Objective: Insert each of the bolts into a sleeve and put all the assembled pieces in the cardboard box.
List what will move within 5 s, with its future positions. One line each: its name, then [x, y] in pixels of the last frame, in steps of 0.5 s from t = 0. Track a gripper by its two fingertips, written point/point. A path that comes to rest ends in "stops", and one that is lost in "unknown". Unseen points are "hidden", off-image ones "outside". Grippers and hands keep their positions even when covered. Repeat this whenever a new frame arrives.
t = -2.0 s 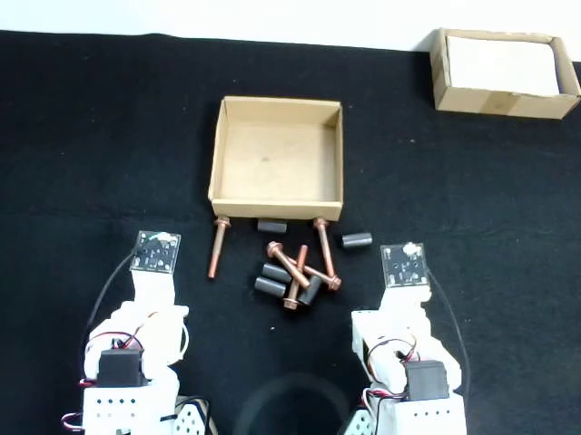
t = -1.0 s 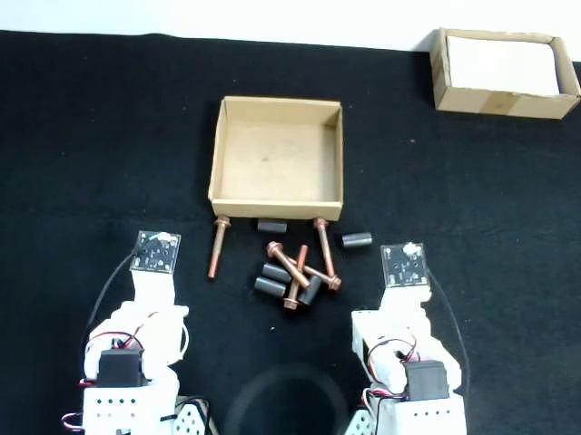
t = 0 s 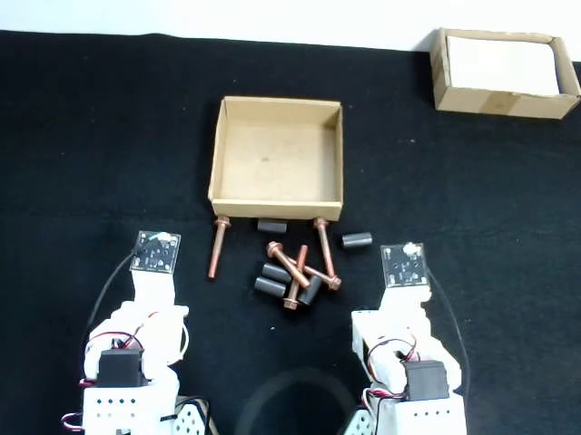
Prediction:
left gripper: [156, 308]/[165, 309] [150, 289]/[159, 290] [146, 278]/[155, 279] [164, 280]/[173, 280] [166, 265]/[175, 264] [162, 250]/[171, 247] [137, 232]/[146, 228] [133, 224]/[141, 219] [132, 221]/[141, 215] stops
right gripper: [379, 314]/[388, 313] [379, 314]/[388, 313] [379, 314]/[388, 313] [378, 310]/[390, 310] [377, 291]/[401, 296] [370, 276]/[401, 279] [339, 275]/[357, 253] [348, 259]/[357, 232] [353, 252]/[359, 229] [355, 250]/[359, 231] [365, 245]/[370, 231]

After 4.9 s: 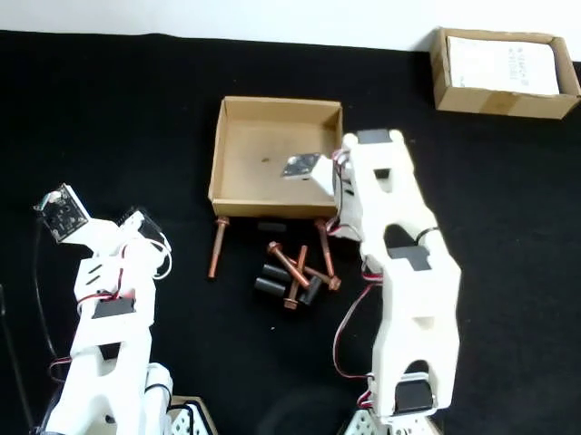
black sleeve: hidden hidden hidden hidden hidden hidden hidden [474, 240] [423, 239] [363, 237] [323, 217]
copper bolt: [218, 246] [218, 246] [218, 246] [218, 246] [217, 245] [216, 239] [214, 234] hidden [197, 263] [188, 221] [222, 187]
left gripper: [130, 216]/[139, 210] [140, 225]/[149, 220] [156, 234]/[165, 230] [186, 240]/[200, 240] [206, 239]/[230, 242] [209, 231]/[227, 233] [212, 222]/[224, 225] [227, 199]/[238, 203] [199, 245]/[212, 252] [179, 217]/[197, 221] [213, 183]/[233, 189]
right gripper: [356, 247]/[359, 232] [401, 236]/[416, 229] [448, 242]/[471, 242] [445, 295]/[466, 296] [433, 301]/[453, 303] [433, 297]/[453, 299] [432, 293]/[452, 295] [453, 243]/[481, 251] [408, 237]/[437, 241] [347, 237]/[375, 237] [309, 216]/[334, 214]

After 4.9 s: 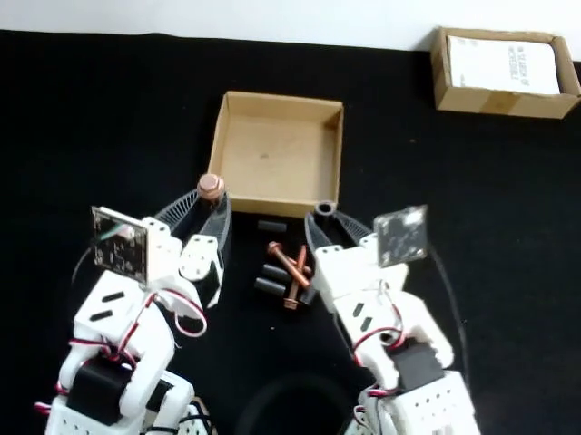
black sleeve: [324, 217] [318, 218] hidden hidden hidden hidden hidden [331, 208] [336, 171] hidden hidden
copper bolt: [212, 196] [262, 152] [319, 163] [327, 163] [332, 168] [331, 184] [329, 203] [330, 208] [335, 173] hidden hidden
left gripper: [202, 191]/[222, 197] [254, 152]/[273, 158] [311, 160]/[328, 167] [320, 159]/[337, 166] [325, 163]/[343, 171] [323, 178]/[340, 186] [315, 195]/[339, 207] [284, 199]/[314, 216] [185, 191]/[194, 193] [123, 248]/[132, 248] [112, 269]/[121, 268]
right gripper: [310, 216]/[335, 214] [305, 218]/[330, 215] [305, 218]/[330, 215] [306, 218]/[331, 215] [311, 217]/[335, 214] [318, 215]/[342, 213] [319, 213]/[343, 211] [319, 206]/[343, 203] [320, 173]/[343, 169] [306, 178]/[318, 164] [293, 199]/[306, 180]

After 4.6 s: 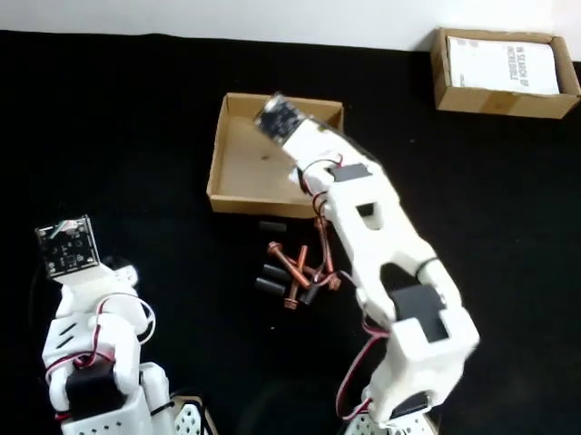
open cardboard box: [276, 155] [277, 156] [279, 157] [280, 158] [280, 157] [280, 154] [280, 150] [282, 138] [283, 133] stops
black sleeve: hidden hidden hidden [298, 184] hidden hidden hidden [301, 150] [300, 152] [294, 166] hidden
copper bolt: hidden hidden hidden [301, 186] hidden hidden hidden [307, 155] [307, 157] [300, 169] hidden
black sleeve: [271, 226] hidden hidden hidden hidden hidden hidden hidden [390, 75] [452, 144] hidden
left gripper: [111, 259]/[120, 259] [112, 272]/[121, 271] [113, 284]/[122, 282] [114, 295]/[123, 291] [114, 295]/[123, 291] [114, 295]/[123, 291] [113, 295]/[123, 292] [113, 295]/[123, 292] [116, 291]/[125, 288] [130, 277]/[140, 276] [206, 255]/[224, 256]
right gripper: [303, 179]/[313, 163] [290, 204]/[304, 185] [277, 228]/[296, 206] [265, 246]/[287, 222] [264, 238]/[281, 215] [268, 232]/[281, 214] [272, 227]/[282, 212] [313, 155]/[331, 148] [352, 100]/[384, 97] [430, 147]/[467, 150] [494, 220]/[523, 230]

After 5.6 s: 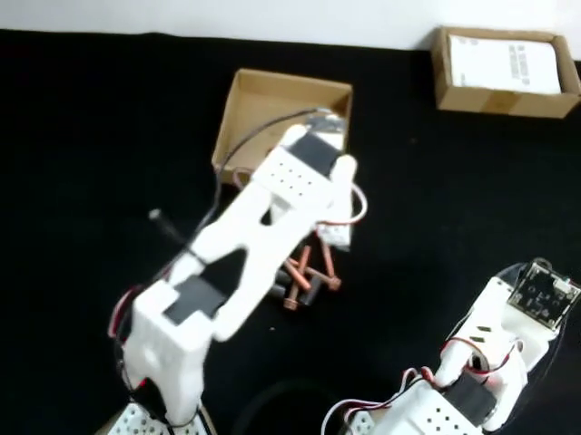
black sleeve: [534, 273] [532, 273] [518, 260] [483, 229] [433, 218] [386, 217] [364, 216] [356, 219] [355, 220] hidden hidden
copper bolt: [325, 246] [325, 246] [329, 227] [340, 180] [321, 141] [298, 162] [320, 180] [353, 174] [360, 179] [356, 195] [352, 212]
left gripper: [310, 234]/[339, 238] [311, 228]/[334, 233] [320, 210]/[336, 213] [336, 163]/[349, 168] [315, 126]/[333, 137] [288, 149]/[309, 164] [310, 169]/[330, 182] [345, 162]/[364, 175] [353, 163]/[372, 180] [348, 182]/[366, 196] [330, 197]/[356, 217]
right gripper: [523, 266]/[543, 279] [521, 266]/[541, 279] [506, 253]/[528, 266] [468, 221]/[495, 234] [417, 212]/[445, 222] [370, 215]/[398, 219] [349, 218]/[376, 217] [342, 221]/[368, 218] stops

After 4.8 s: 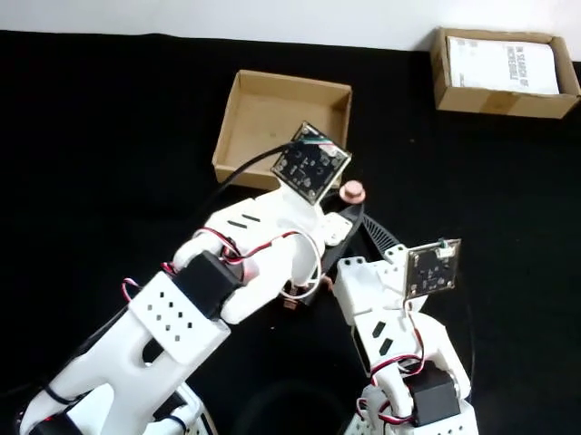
black sleeve: hidden [358, 222] [366, 194] [335, 123] hidden hidden hidden hidden [319, 121] stops
copper bolt: [350, 206] [358, 221] [365, 193] [334, 125] hidden hidden hidden hidden [322, 127] stops
left gripper: [342, 194]/[360, 207] [298, 205]/[339, 235] [174, 239]/[182, 242] [134, 241]/[143, 240] [127, 259]/[135, 256] [124, 265]/[133, 261] stops
right gripper: [340, 219]/[365, 216] [342, 215]/[371, 217] [348, 187]/[379, 189] [321, 129]/[346, 123] [317, 142]/[333, 131] [312, 144]/[328, 127] [307, 137]/[332, 115] [282, 155]/[308, 137] [281, 243]/[302, 225] [277, 297]/[291, 275] [268, 298]/[277, 278]

